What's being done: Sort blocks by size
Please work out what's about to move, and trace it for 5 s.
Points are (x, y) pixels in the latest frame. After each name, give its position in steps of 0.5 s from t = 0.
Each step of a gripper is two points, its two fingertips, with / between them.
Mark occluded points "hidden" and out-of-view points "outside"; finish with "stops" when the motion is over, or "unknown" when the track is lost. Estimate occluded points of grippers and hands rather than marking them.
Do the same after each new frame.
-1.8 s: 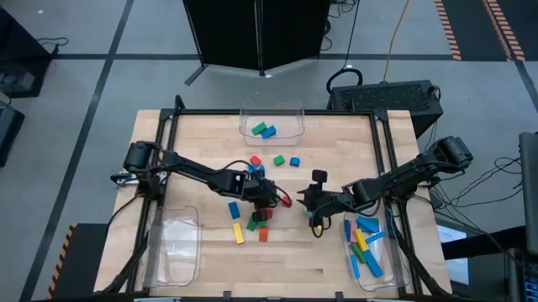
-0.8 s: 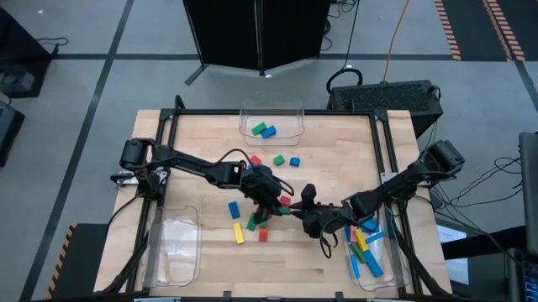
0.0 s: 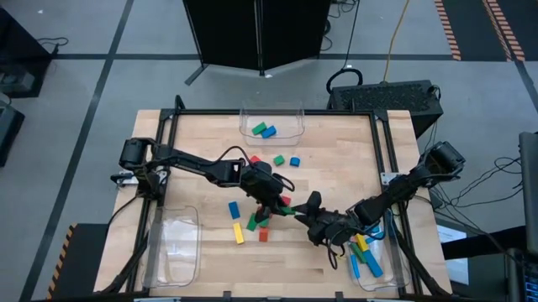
long green block: (286, 211) (286, 210) (287, 207) (298, 204) (324, 201) (340, 210) (352, 222) (365, 233) (367, 245) (369, 247) (374, 243)
robot's left gripper: (287, 209)/(286, 214) (287, 210)/(286, 214) (288, 208)/(287, 214) (285, 197)/(283, 206) (276, 188)/(275, 199) stops
robot's right gripper: (294, 216)/(293, 208) (292, 212)/(292, 206) (292, 210)/(292, 208) (302, 202)/(302, 200) (331, 200)/(331, 197) (351, 221)/(351, 218) (373, 228)/(372, 225) (370, 236)/(370, 233) (365, 237)/(365, 232) (361, 234)/(361, 228) (361, 229)/(361, 223)

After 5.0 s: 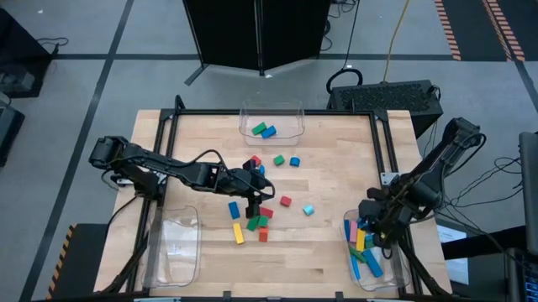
long yellow block: (238, 233) (238, 233) (238, 233) (238, 233) hidden hidden hidden hidden (247, 230) stops
red rectangular block: (265, 212) (265, 212) (265, 212) (265, 212) (265, 212) (265, 212) (265, 212) (265, 212) (265, 212) (294, 183) (316, 163)
green rectangular block: (253, 222) (253, 222) (253, 222) (253, 222) (253, 222) (253, 222) (253, 222) (253, 222) (254, 220) (270, 191) (280, 171)
small blue cube: (295, 162) (295, 162) (295, 162) (295, 162) (295, 162) (295, 162) (295, 162) (295, 162) (295, 162) (295, 156) (294, 150)
robot's left gripper: (273, 186)/(274, 197) (259, 188)/(260, 198) (236, 190)/(240, 199) (232, 197)/(231, 208) (244, 222)/(237, 231) (243, 229)/(235, 236) (242, 229)/(236, 235) (242, 228)/(237, 234) (244, 227)/(240, 232) (248, 222)/(246, 227) (250, 221)/(249, 223)
robot's right gripper: (361, 229)/(361, 223) (341, 205)/(341, 199) (323, 181)/(326, 175) (305, 180)/(309, 172) (302, 184)/(305, 177) (302, 184)/(305, 177) (302, 184)/(305, 177) (302, 187)/(304, 179) (302, 187)/(305, 179) (301, 196)/(302, 188) (301, 201)/(302, 193)

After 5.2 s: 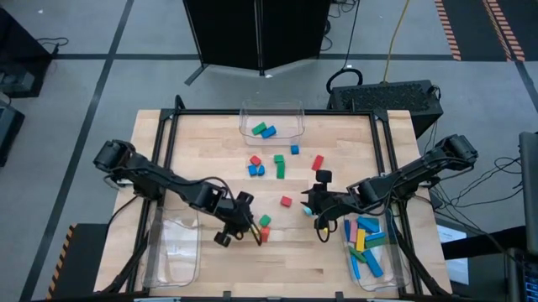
long yellow block: (250, 228) (251, 229) (251, 228) (259, 216) (265, 209) (271, 204) (271, 204) (272, 206) (272, 209) (272, 210) (287, 203)
robot's left gripper: (250, 223)/(246, 231) (253, 220)/(247, 234) (252, 223)/(248, 231) (255, 216)/(253, 222) (270, 208)/(268, 214) (272, 203)/(270, 209) (274, 204)/(271, 209) (273, 206)/(270, 212) stops
robot's right gripper: (301, 201)/(302, 193) (301, 201)/(302, 193) (301, 201)/(302, 193) (293, 212)/(293, 203) (286, 208)/(285, 199) (280, 209)/(279, 200) (276, 213)/(275, 206) (276, 212)/(275, 208) (277, 213)/(275, 206) (276, 211)/(276, 209) (281, 212)/(281, 210)

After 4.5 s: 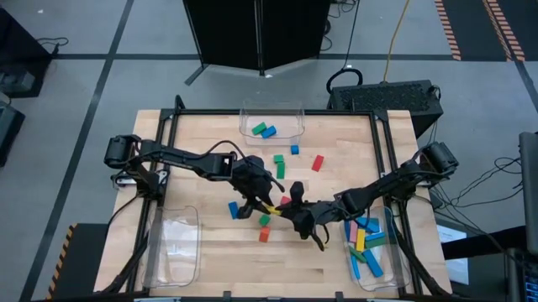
long yellow block: (272, 210) (287, 203) (301, 197) (327, 195) (345, 212) (359, 229) (363, 232) (360, 239) (355, 240) stops
robot's left gripper: (273, 206)/(271, 212) (274, 208)/(272, 213) (276, 192)/(275, 198) (273, 199)/(272, 206) (272, 191)/(272, 198) (269, 184)/(270, 190) (269, 182)/(270, 188) (268, 176)/(269, 183) stops
robot's right gripper: (276, 211)/(276, 209) (281, 212)/(281, 210) (305, 199)/(306, 196) (331, 196)/(331, 193) (346, 213)/(346, 211) (364, 228)/(364, 226) (369, 229)/(369, 226) (367, 234)/(369, 225) (364, 229)/(364, 220) (339, 181)/(339, 172) (323, 157)/(319, 150)

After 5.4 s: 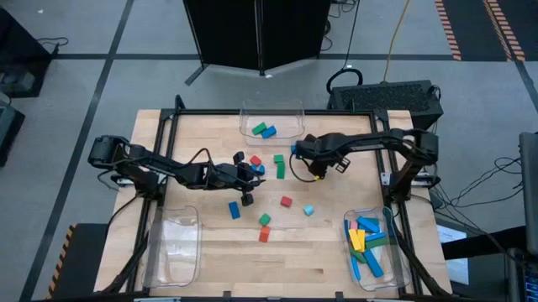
red rectangular block: hidden hidden hidden hidden hidden (288, 174) (281, 178) (279, 180) (278, 180) (278, 182) (288, 168)
robot's left gripper: (265, 174)/(266, 180) (265, 174)/(266, 180) (265, 174)/(266, 180) (265, 174)/(266, 180) (264, 173)/(266, 179) (265, 177)/(265, 183) (267, 178)/(267, 185) (272, 179)/(269, 191) (277, 179)/(276, 187) (276, 181)/(275, 184) (274, 167)/(274, 170)
robot's right gripper: (328, 155)/(321, 151) (326, 157)/(315, 151) (324, 161)/(315, 155) (324, 164)/(317, 159) (312, 168)/(308, 162) (291, 180)/(288, 175) (283, 184)/(280, 178) (280, 185)/(277, 180) (279, 185)/(277, 179) (280, 186)/(277, 180) (288, 176)/(285, 167)

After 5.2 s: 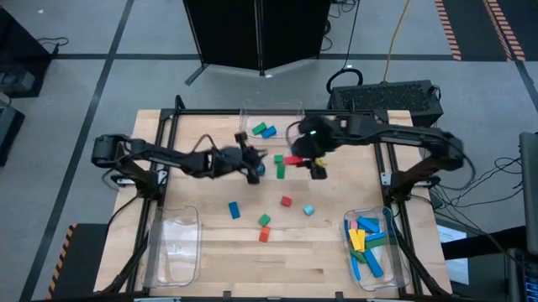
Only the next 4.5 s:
red rectangular block: (293, 160) (302, 177) (304, 202) (303, 203) (303, 201) (300, 197) (296, 191) (291, 174) (284, 177) (282, 177)
robot's left gripper: (267, 150)/(268, 153) (265, 133)/(265, 136) (272, 155)/(273, 163) (272, 158)/(272, 168) (272, 158)/(272, 168) (271, 158)/(272, 168) (271, 164)/(271, 174) (277, 172)/(276, 186) (280, 164)/(280, 185) (282, 171)/(281, 183)
robot's right gripper: (296, 166)/(294, 157) (303, 158)/(302, 147) (308, 170)/(309, 161) (309, 199)/(307, 190) (304, 206)/(301, 193) (304, 203)/(302, 196) (296, 193)/(296, 192) (292, 173)/(292, 172) (286, 178)/(286, 176) (284, 178)/(284, 176)

